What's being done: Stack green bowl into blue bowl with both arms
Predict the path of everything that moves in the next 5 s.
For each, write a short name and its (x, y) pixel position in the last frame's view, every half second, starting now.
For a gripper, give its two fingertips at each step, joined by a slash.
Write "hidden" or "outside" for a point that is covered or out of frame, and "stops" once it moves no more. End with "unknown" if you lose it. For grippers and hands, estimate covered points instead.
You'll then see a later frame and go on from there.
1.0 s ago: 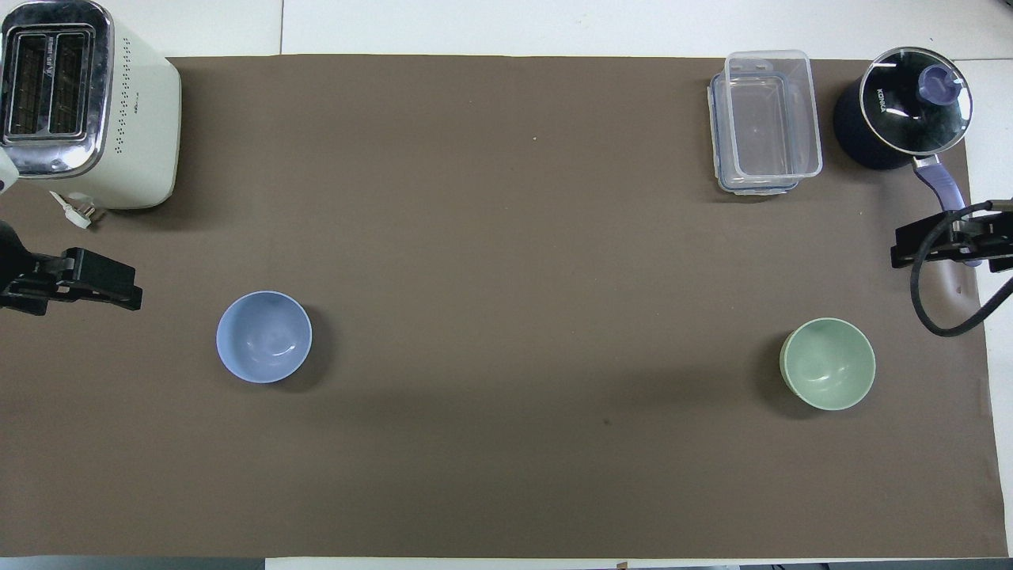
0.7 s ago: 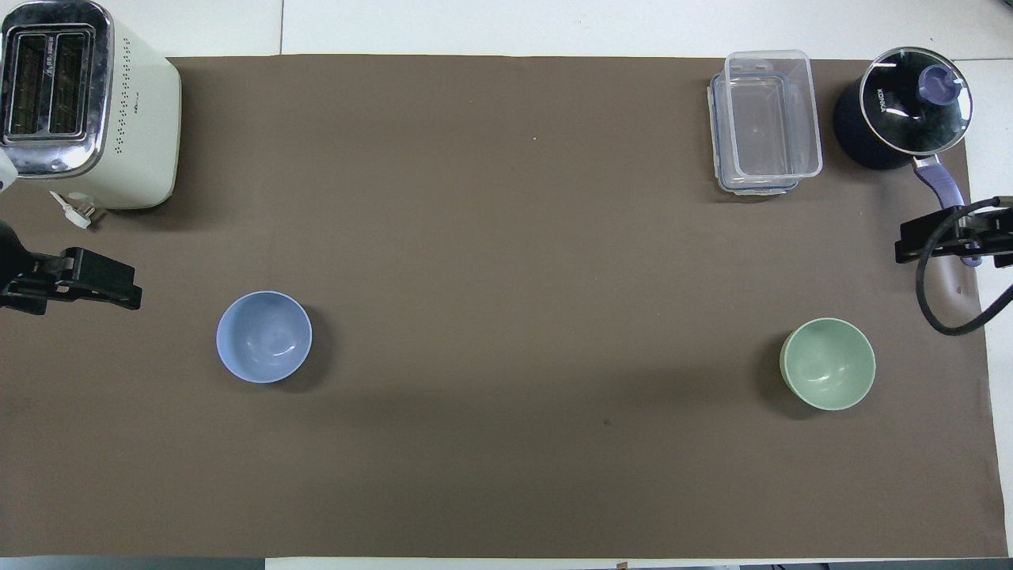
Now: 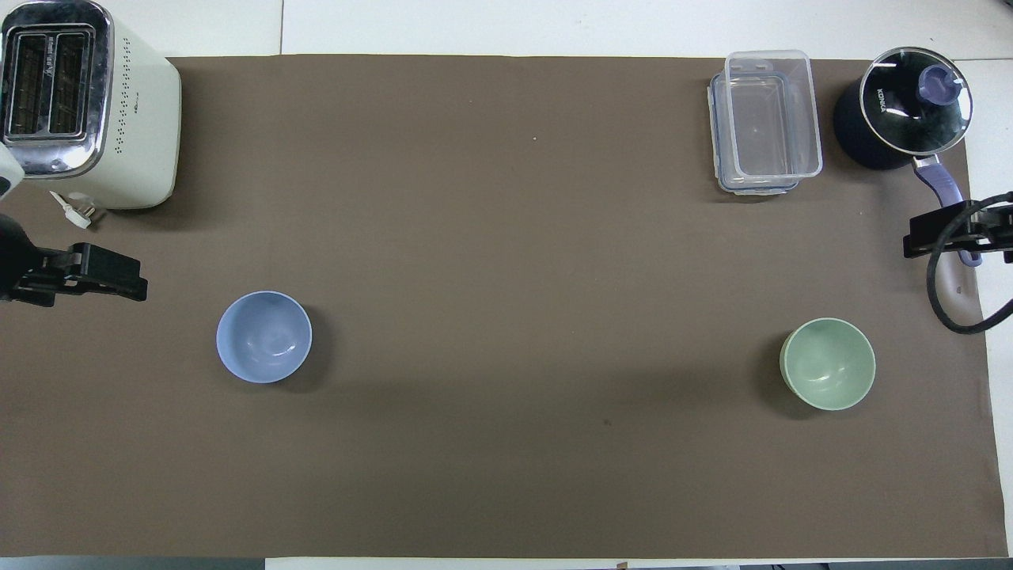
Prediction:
blue bowl: (264, 337) (264, 337) (264, 337) (264, 337) (268, 335) (279, 328) (459, 328) (506, 344) stops
green bowl: (828, 364) (828, 364) (828, 364) (828, 364) (828, 364) (828, 364) (823, 358) (841, 335) (859, 309) (823, 297) (695, 282)
robot's left gripper: (138, 287)/(51, 294) (209, 310)/(140, 313) (245, 326)/(185, 324) (254, 331)/(199, 327) (245, 334)/(214, 332) (241, 323)/(239, 323) (408, 319)/(406, 319) (468, 343)/(465, 343) (482, 343)/(457, 343) (407, 296)/(344, 304) (194, 265)/(122, 273)
robot's right gripper: (1008, 251)/(913, 247) (1008, 253)/(914, 249) (1005, 265)/(920, 260) (975, 347)/(904, 344) (935, 361)/(872, 358) (899, 364)/(847, 362) (861, 360)/(855, 359) (881, 339)/(878, 339) (902, 308)/(898, 308) (906, 291)/(903, 291) (756, 290)/(753, 289)

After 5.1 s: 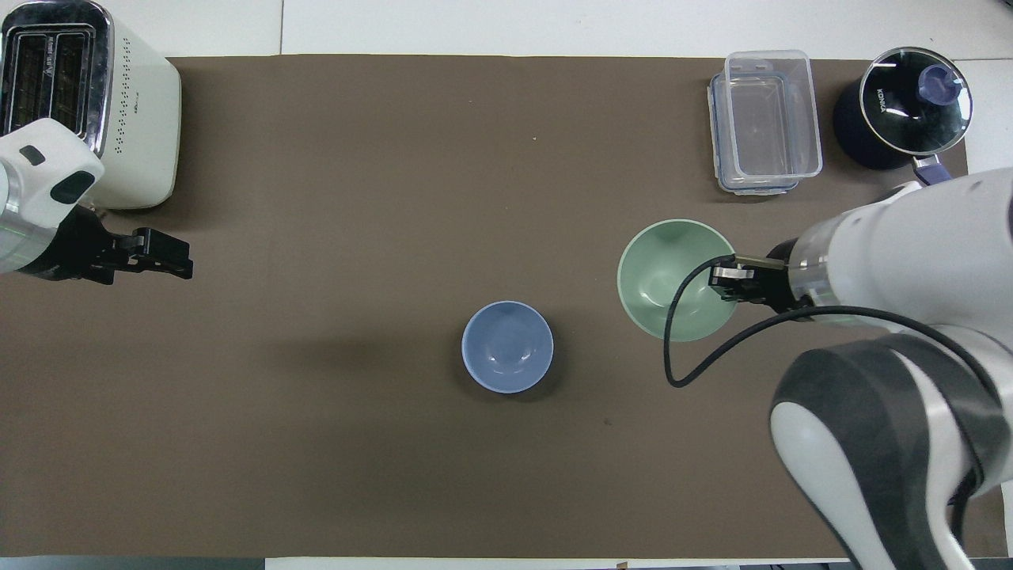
green bowl: (677, 280) (555, 296) (508, 325) (506, 341) stops
robot's left gripper: (185, 267)/(111, 273) (105, 271)/(17, 280) (103, 271)/(15, 281) (102, 271)/(14, 280) (102, 271)/(14, 280) (106, 271)/(18, 281) (105, 275)/(16, 284) (107, 276)/(18, 284) (108, 274)/(18, 281) (100, 273)/(10, 282) (99, 273)/(9, 282)
robot's right gripper: (734, 291)/(731, 291) (597, 309)/(594, 308) (552, 337)/(549, 336) (554, 348)/(551, 347) (551, 352)/(546, 352) (596, 337)/(545, 330) (776, 279)/(710, 260) (914, 254)/(833, 238) (946, 241)/(858, 227) (915, 241)/(828, 232) (925, 239)/(838, 228)

